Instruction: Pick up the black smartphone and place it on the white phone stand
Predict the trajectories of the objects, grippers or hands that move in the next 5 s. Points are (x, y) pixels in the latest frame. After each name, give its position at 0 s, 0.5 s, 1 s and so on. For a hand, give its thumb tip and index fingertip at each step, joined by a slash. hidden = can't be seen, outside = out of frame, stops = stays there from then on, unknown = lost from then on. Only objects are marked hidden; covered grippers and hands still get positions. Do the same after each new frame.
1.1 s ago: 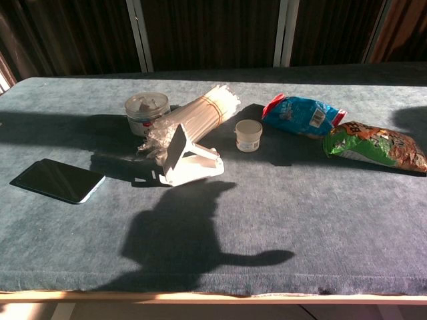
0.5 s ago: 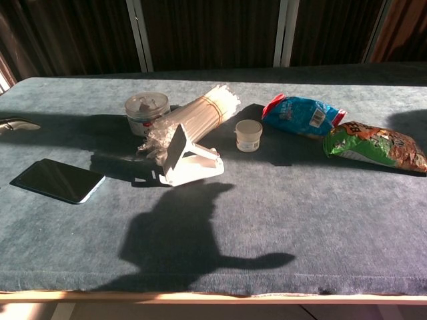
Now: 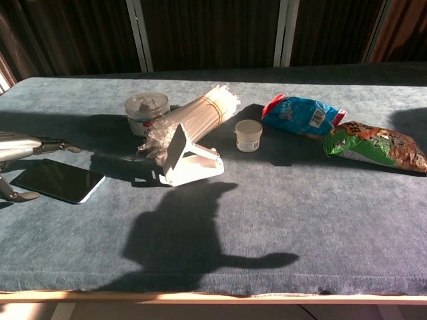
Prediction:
black smartphone: (58, 181) (58, 181) (58, 181) (57, 181) (47, 189) (43, 193) (44, 192) (42, 184) (34, 154) (65, 128) (123, 111)
five-fingered robot hand: (39, 195)/(81, 151) (48, 199)/(87, 160) (56, 198)/(93, 163) (53, 199)/(91, 165) (31, 211)/(77, 173) (31, 213)/(74, 176) (39, 207)/(76, 176) (36, 199)/(69, 167) (28, 170)/(56, 134) (61, 142)/(77, 106) (120, 122)/(122, 88)

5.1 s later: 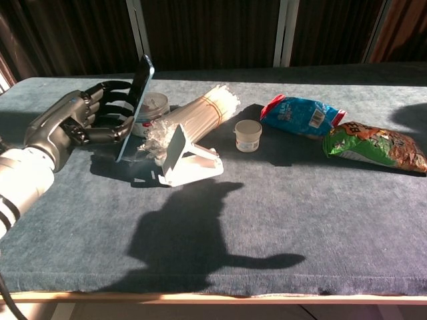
black smartphone: (135, 108) (154, 107) (170, 115) (177, 123) (178, 129) (177, 132) (183, 137) (191, 144) stops
white phone stand: (189, 159) (189, 159) (189, 159) (189, 159) (189, 159) (189, 158) (194, 160) (201, 162) stops
five-fingered robot hand: (132, 118)/(131, 85) (156, 118)/(149, 85) (172, 126)/(163, 91) (180, 133)/(171, 100) (182, 138)/(172, 107) (182, 142)/(173, 111) (188, 150)/(180, 117) (199, 164)/(183, 123) (191, 154)/(172, 106) outside outside

